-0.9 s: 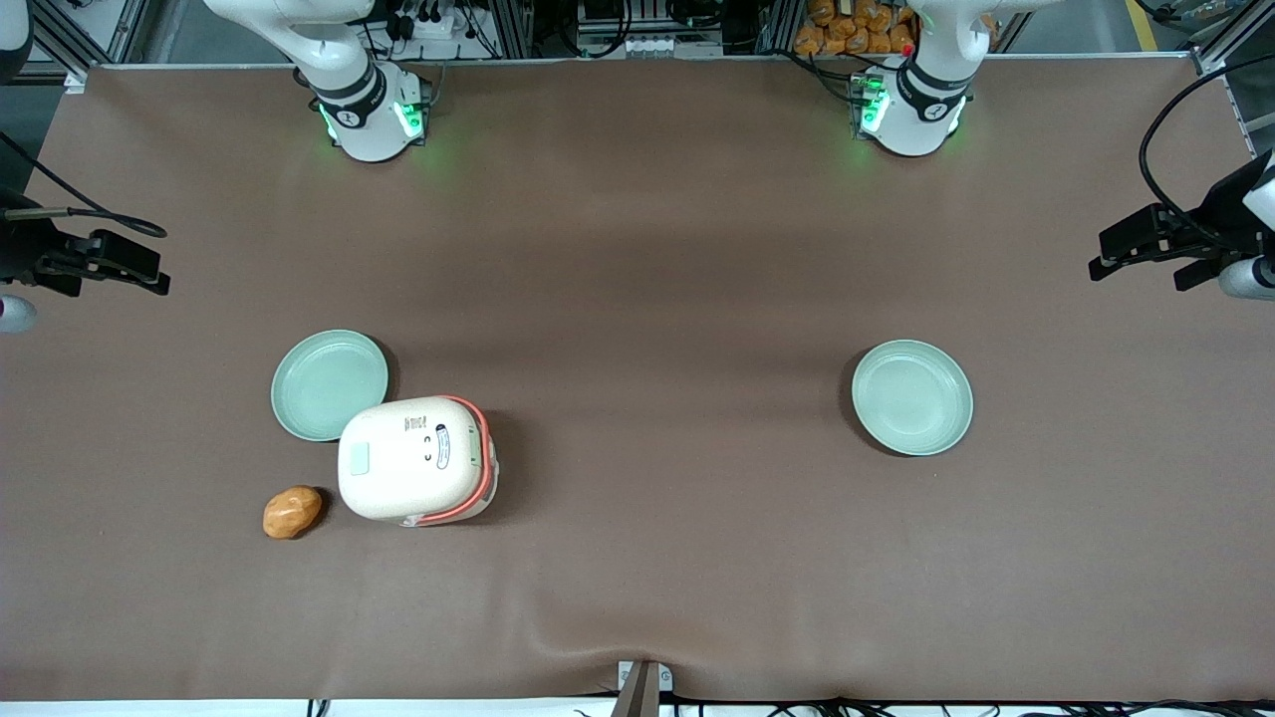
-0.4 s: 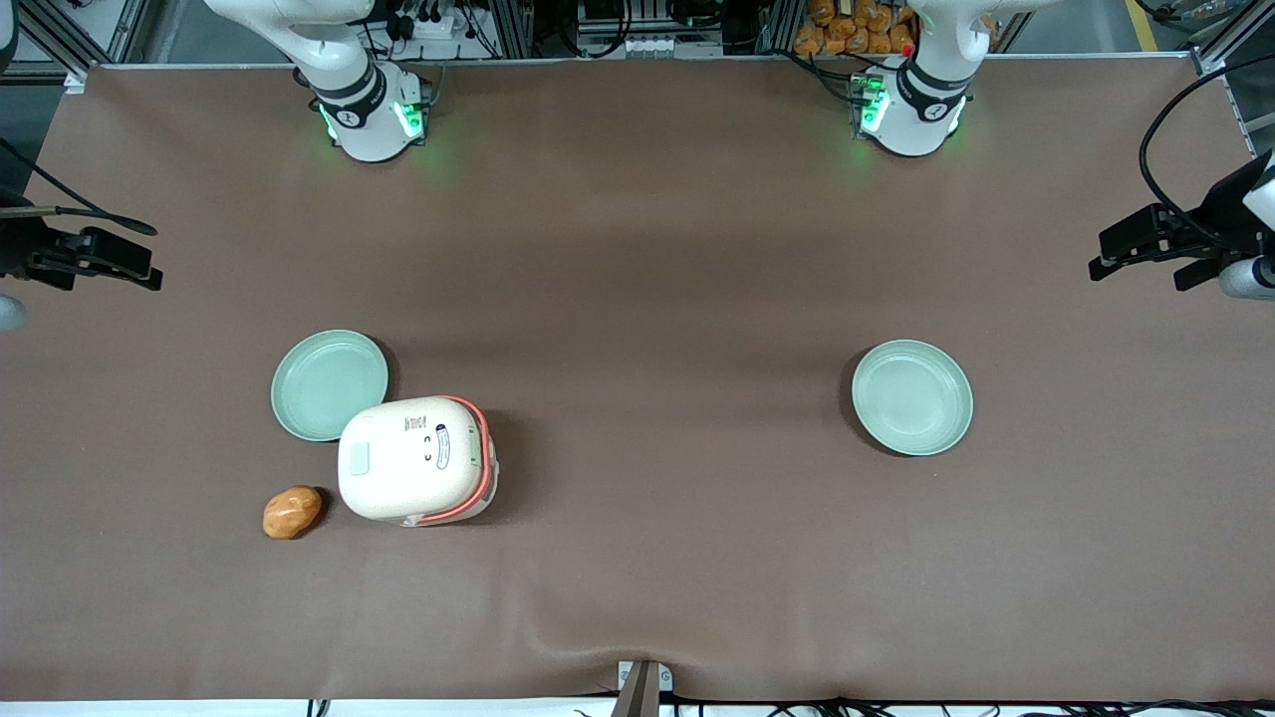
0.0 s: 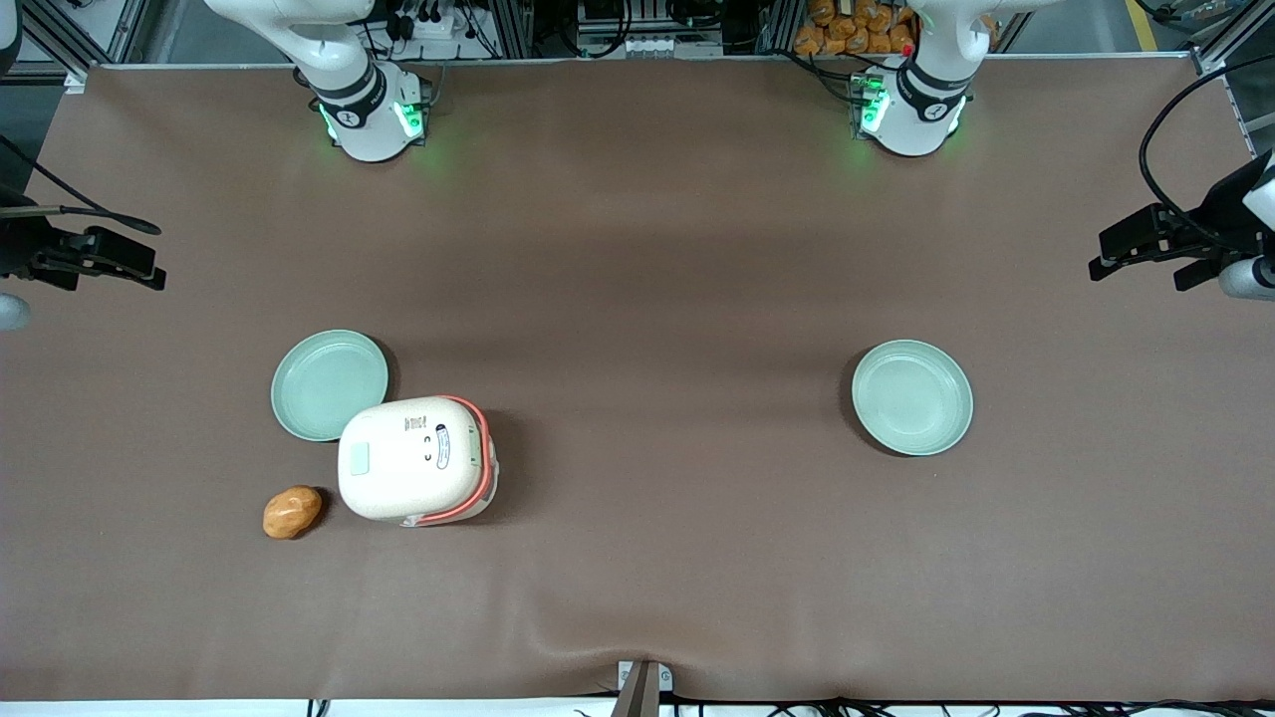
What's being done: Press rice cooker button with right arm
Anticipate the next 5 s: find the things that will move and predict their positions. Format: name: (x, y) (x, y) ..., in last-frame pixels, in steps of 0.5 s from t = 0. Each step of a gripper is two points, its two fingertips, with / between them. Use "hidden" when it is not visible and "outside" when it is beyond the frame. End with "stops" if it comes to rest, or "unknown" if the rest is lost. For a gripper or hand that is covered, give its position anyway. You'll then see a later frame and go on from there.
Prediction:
gripper: (82, 283)/(162, 282) (85, 283)/(164, 281) (211, 333)/(284, 322) (311, 408)/(342, 404) (344, 445)/(351, 444) (354, 460)/(356, 459) (357, 460)/(359, 459) (358, 460)/(360, 460) (358, 461)/(361, 460) (359, 460)/(365, 459) (343, 435)/(355, 433)

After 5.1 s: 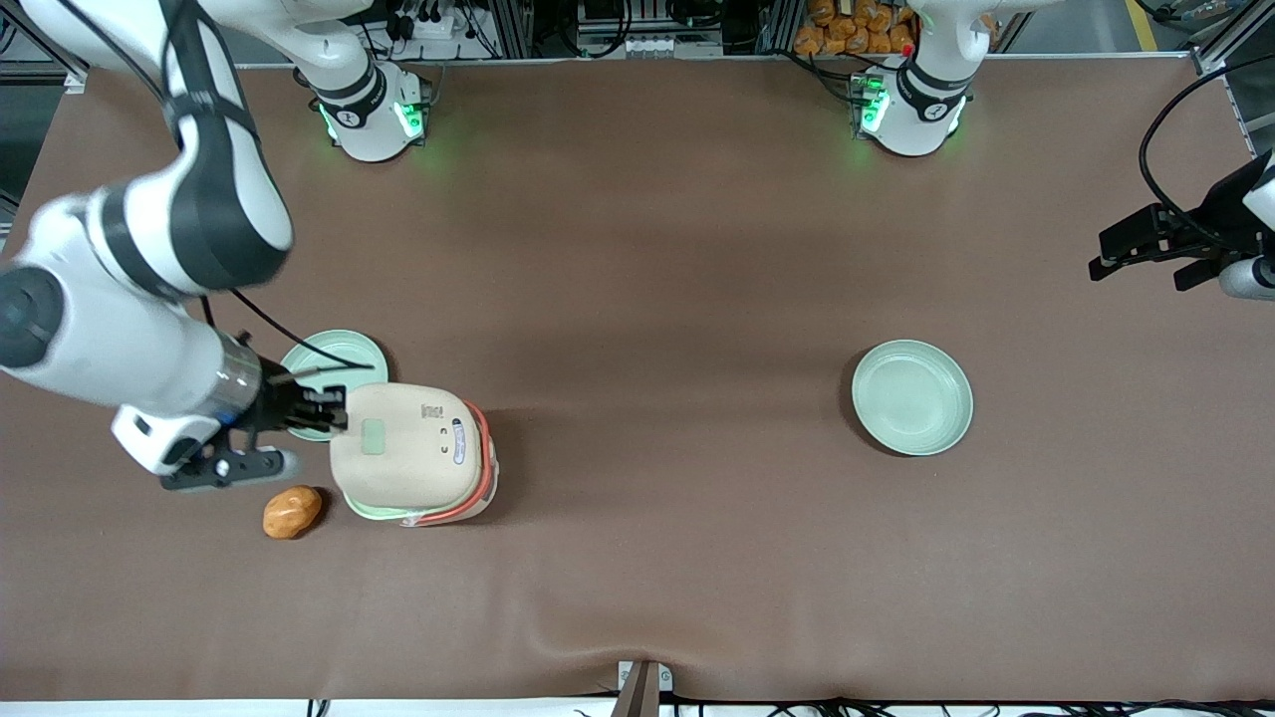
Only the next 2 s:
gripper: (332, 425)/(346, 422) (252, 372)/(316, 361) (117, 320)/(192, 309) (35, 290)/(117, 284) (47, 261)/(130, 256)

